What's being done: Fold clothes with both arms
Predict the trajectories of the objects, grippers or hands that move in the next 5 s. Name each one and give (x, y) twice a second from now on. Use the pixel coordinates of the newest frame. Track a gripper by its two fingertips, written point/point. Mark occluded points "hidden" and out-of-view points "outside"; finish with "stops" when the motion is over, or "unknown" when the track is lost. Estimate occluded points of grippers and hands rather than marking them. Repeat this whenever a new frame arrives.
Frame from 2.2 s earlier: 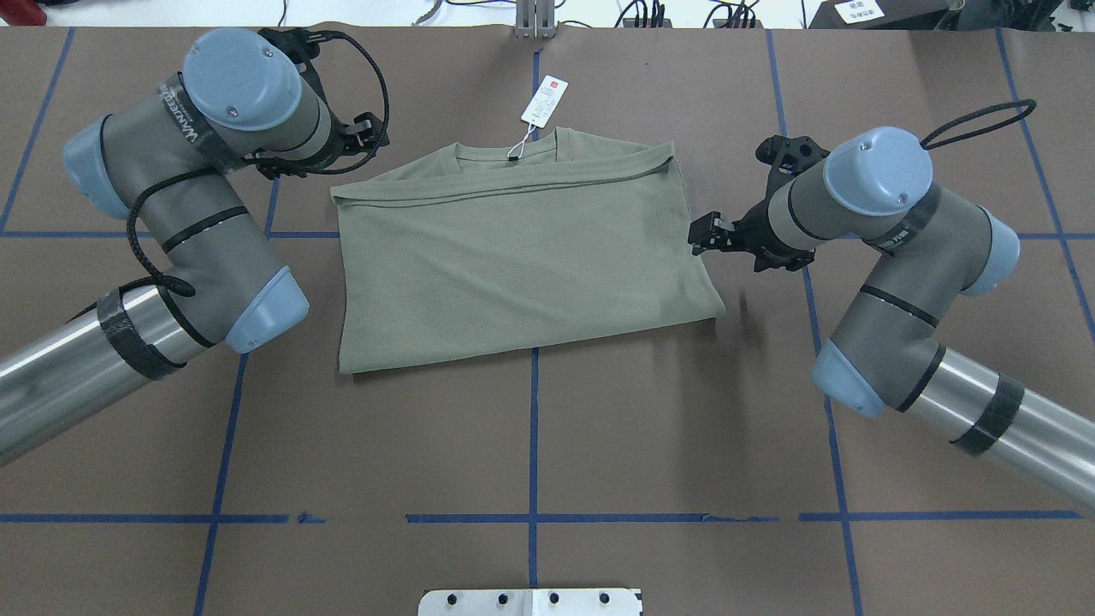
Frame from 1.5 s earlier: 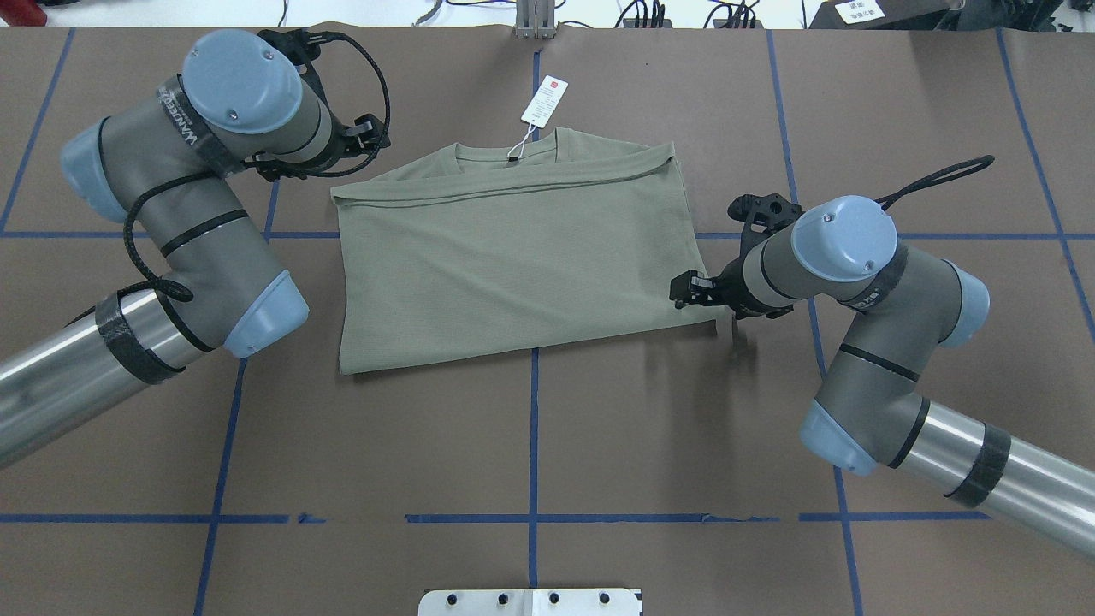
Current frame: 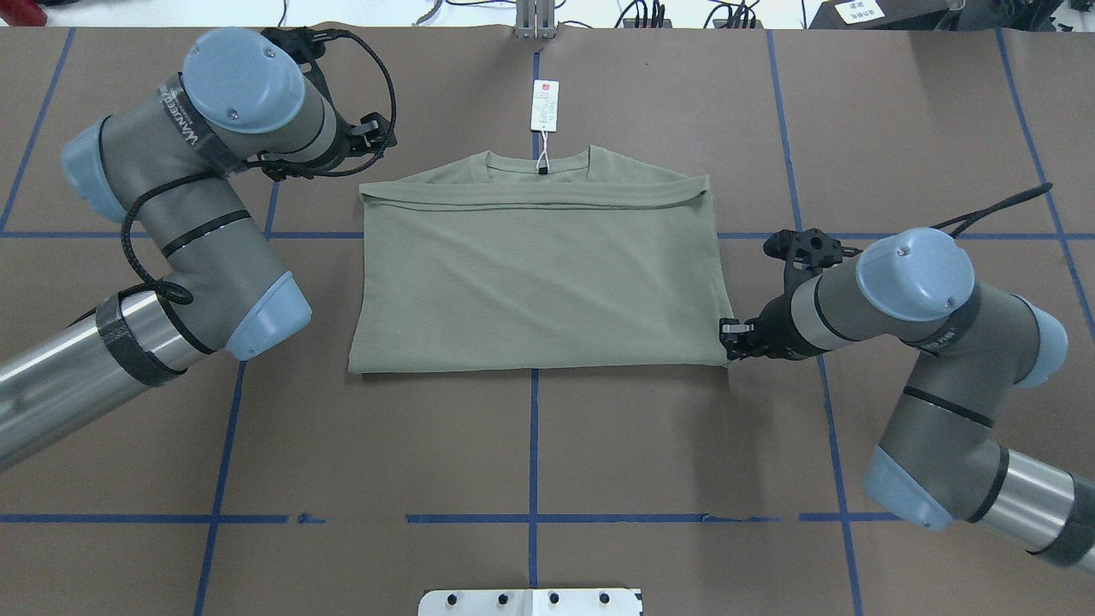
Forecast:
olive green T-shirt: (539, 269) (617, 346) (675, 422) (683, 435) (683, 435) (683, 435) (683, 435) (683, 435) (680, 430) (662, 409) (612, 362)
robot's left gripper: (314, 170)/(378, 151) (320, 171)/(384, 151) (339, 188)/(404, 170) (395, 318)/(460, 298) (434, 428)/(493, 395) (436, 428)/(486, 397) (440, 430)/(486, 399) (454, 430)/(480, 413) (468, 422)/(470, 421) (448, 339)/(450, 338) (441, 224)/(443, 223)
robot's right gripper: (747, 385)/(749, 385) (797, 567)/(800, 568) outside (758, 490)/(821, 508) (740, 383)/(804, 410) (739, 376)/(802, 403) (740, 375)/(802, 403) (740, 375)/(803, 403) (743, 370)/(806, 399) (750, 357)/(812, 386) (749, 352)/(811, 381)

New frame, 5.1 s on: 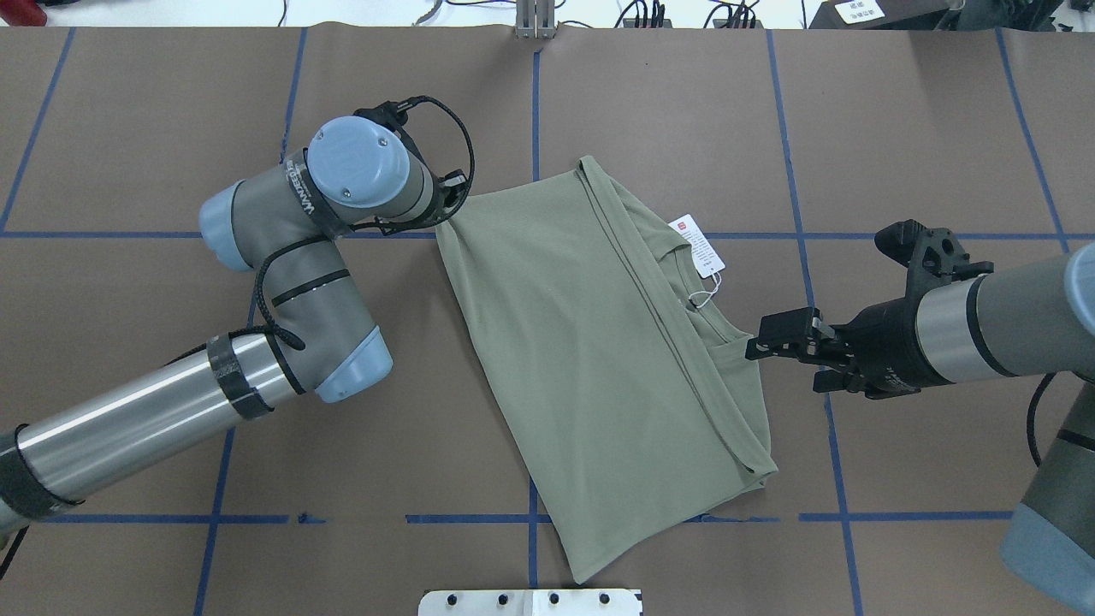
olive green T-shirt: (606, 356) (579, 320) (551, 284) (539, 267) stops
robot's left gripper: (437, 211)/(439, 209) (421, 120)/(423, 119) (452, 91)/(454, 90) (443, 90)/(469, 80) (389, 63)/(445, 48) (353, 119)/(414, 108) (357, 176)/(422, 165) (362, 192)/(427, 179) (365, 195)/(429, 183) (367, 198)/(431, 186) (374, 206)/(438, 193)
robot's right gripper: (748, 351)/(810, 380) (732, 342)/(793, 371) (733, 335)/(794, 365) (731, 326)/(791, 355) (703, 308)/(765, 331) (631, 317)/(699, 322) (584, 367)/(648, 358) (601, 386)/(663, 370) (614, 394)/(675, 376) (619, 392)/(680, 374) (643, 381)/(704, 361)

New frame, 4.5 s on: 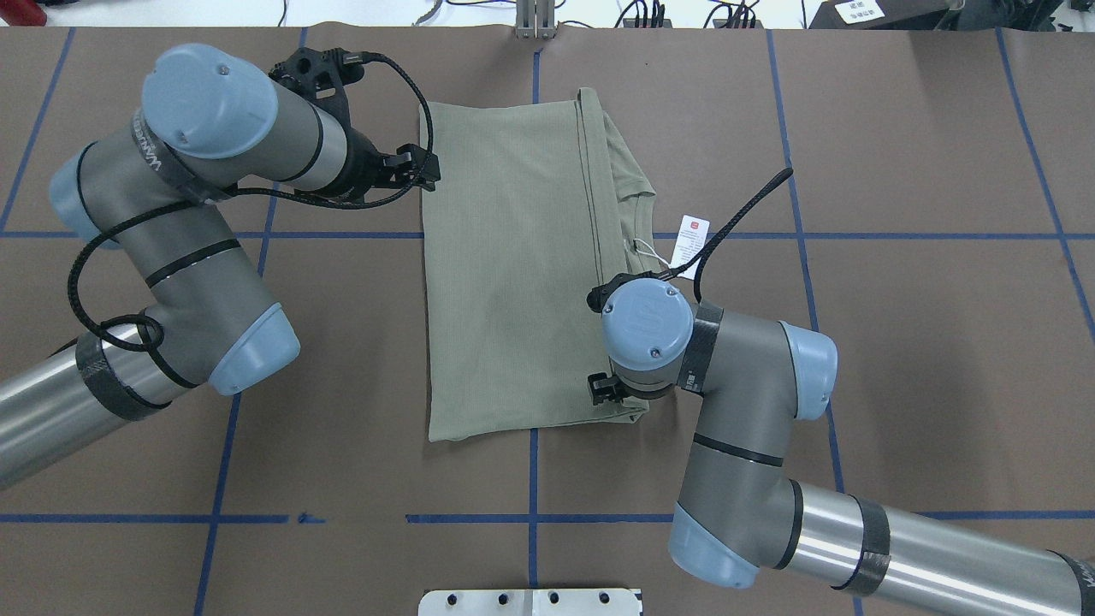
robot's left gripper: (367, 198)/(431, 186) (374, 206)/(438, 193) (378, 208)/(442, 195) (377, 211)/(441, 198) (378, 212)/(441, 199) (381, 211)/(443, 199) stops
robot's right gripper: (620, 391)/(680, 373) (645, 381)/(705, 361) (684, 381)/(746, 361) (645, 341)/(707, 321) (619, 316)/(678, 294) (623, 318)/(681, 297) (627, 323)/(684, 302) (649, 316)/(707, 296) (679, 301)/(739, 282) (627, 259)/(686, 240) (597, 240)/(653, 222)

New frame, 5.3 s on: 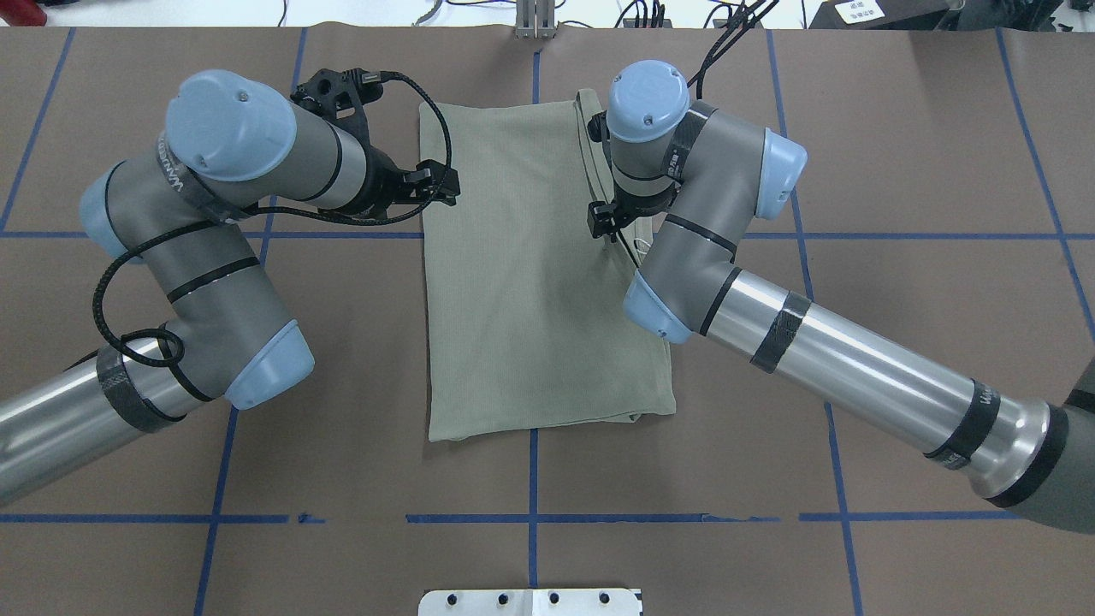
robot's left gripper: (388, 212)/(451, 198) (389, 213)/(451, 199) (392, 211)/(455, 197) (394, 211)/(457, 197) (401, 321)/(462, 301) (416, 436)/(473, 405) (409, 449)/(462, 418) (416, 448)/(465, 419) (434, 443)/(474, 419) (444, 427)/(461, 416) (447, 422)/(456, 416)
robot's right gripper: (614, 237)/(669, 218) (639, 236)/(693, 217) (658, 226)/(713, 207) (616, 201)/(673, 184) (621, 235)/(681, 222) (623, 257)/(685, 248) stops

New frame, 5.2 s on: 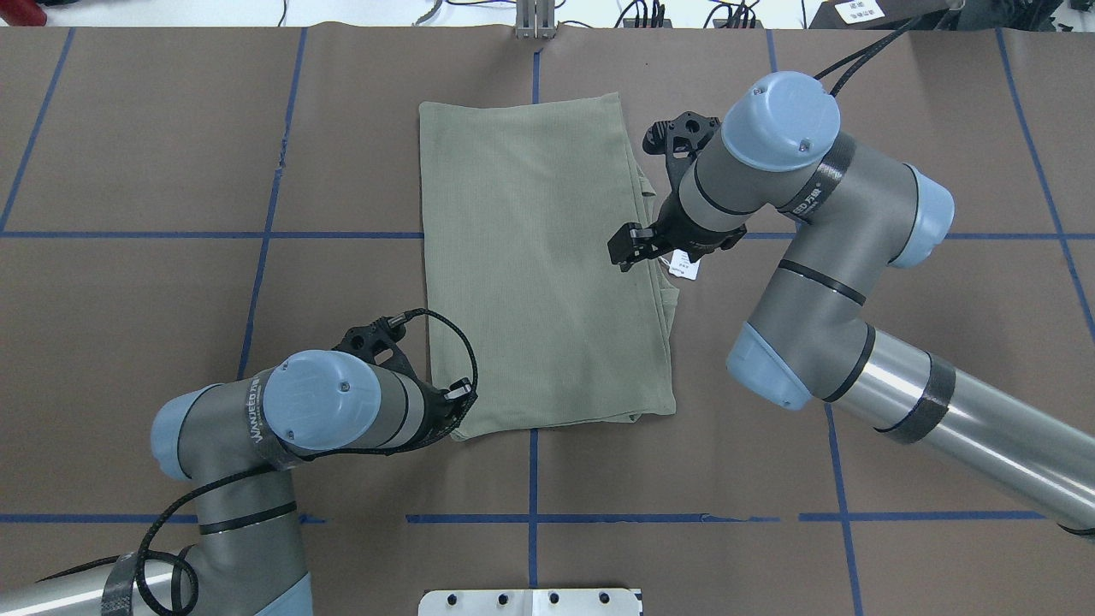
olive green T-shirt: (542, 267) (542, 274) (542, 274) (542, 274) (542, 275) (542, 276) (542, 277) (542, 277) (541, 278) (541, 280) (544, 300)
robot's left gripper: (454, 421)/(456, 420) (467, 424)/(468, 423) (467, 426)/(469, 424) (466, 426)/(468, 425) (467, 428)/(469, 426) (467, 431)/(469, 430) (467, 434)/(469, 433) (467, 434)/(469, 433) (467, 434)/(469, 433) (468, 434)/(470, 433) (475, 457)/(477, 456)
robot's right gripper: (623, 267)/(685, 259) (610, 303)/(674, 308) (630, 371)/(693, 392) (626, 407)/(687, 433) (621, 412)/(681, 438) (621, 403)/(681, 429) (623, 401)/(682, 427) (626, 404)/(678, 427) (640, 412)/(646, 415) (632, 406)/(634, 407) (636, 434)/(638, 435)

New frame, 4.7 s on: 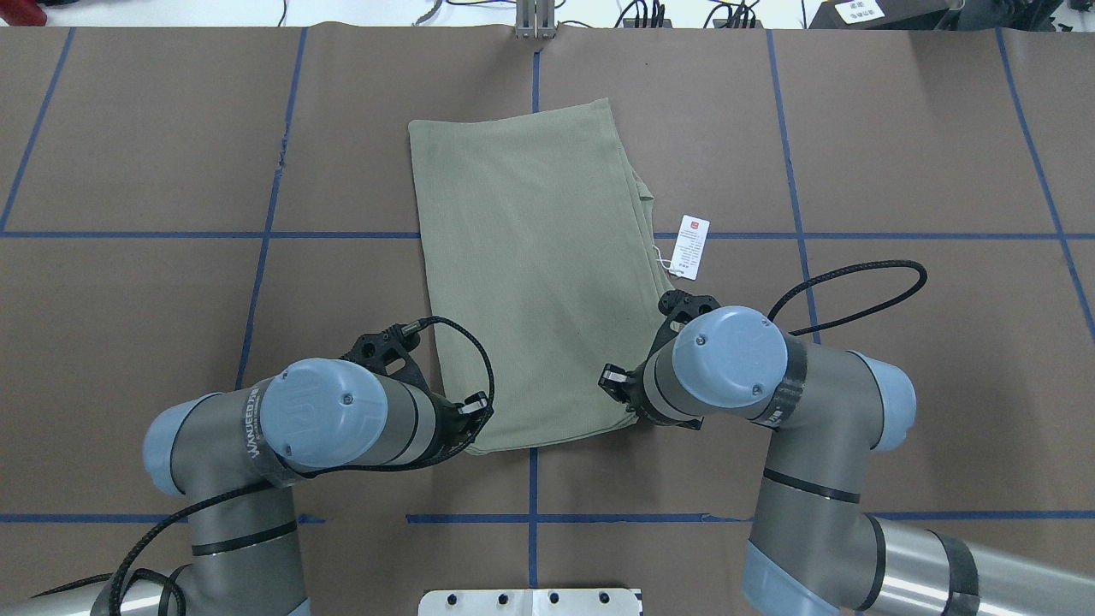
olive green T-shirt: (541, 281) (545, 309) (547, 341) (547, 324) (547, 296) (542, 283) (539, 276) (536, 265) stops
robot's left gripper: (468, 435)/(470, 434) (477, 481)/(479, 480) (464, 513)/(466, 512) (441, 402)/(443, 401) (450, 327)/(452, 326) (450, 274)/(452, 273) (445, 216)/(448, 214) (397, 174)/(422, 158) (356, 169)/(408, 140) (168, 134)/(231, 127) outside
robot's right gripper: (632, 407)/(634, 408) (633, 453)/(635, 454) (647, 467)/(650, 468) (613, 370)/(615, 371) (599, 279)/(601, 280) (576, 236)/(577, 237) (579, 209)/(580, 210) (591, 170)/(619, 188) (600, 139)/(652, 168) (763, 93)/(827, 103) (978, 124)/(1048, 115)

